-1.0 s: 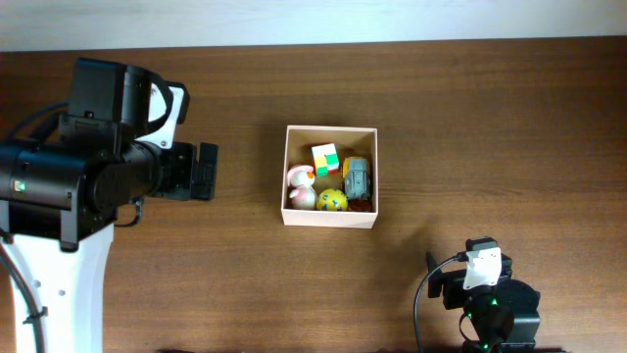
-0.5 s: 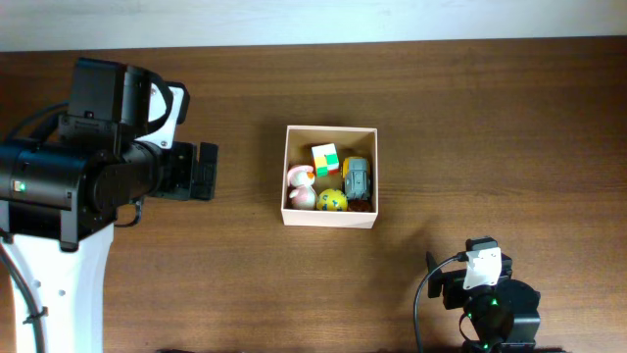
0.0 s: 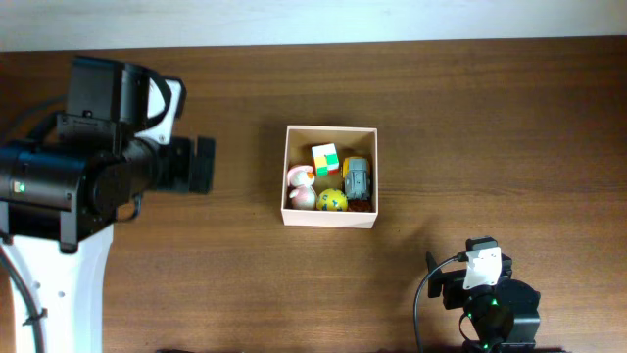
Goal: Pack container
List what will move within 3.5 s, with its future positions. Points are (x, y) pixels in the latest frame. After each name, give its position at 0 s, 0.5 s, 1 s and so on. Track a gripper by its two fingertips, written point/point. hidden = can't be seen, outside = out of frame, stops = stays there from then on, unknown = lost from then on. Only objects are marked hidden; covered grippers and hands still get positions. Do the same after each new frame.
robot's left gripper: (140, 147)/(208, 154) (114, 133)/(182, 131) (114, 218)/(174, 207) (134, 238)/(188, 228) (144, 244)/(196, 235) stops

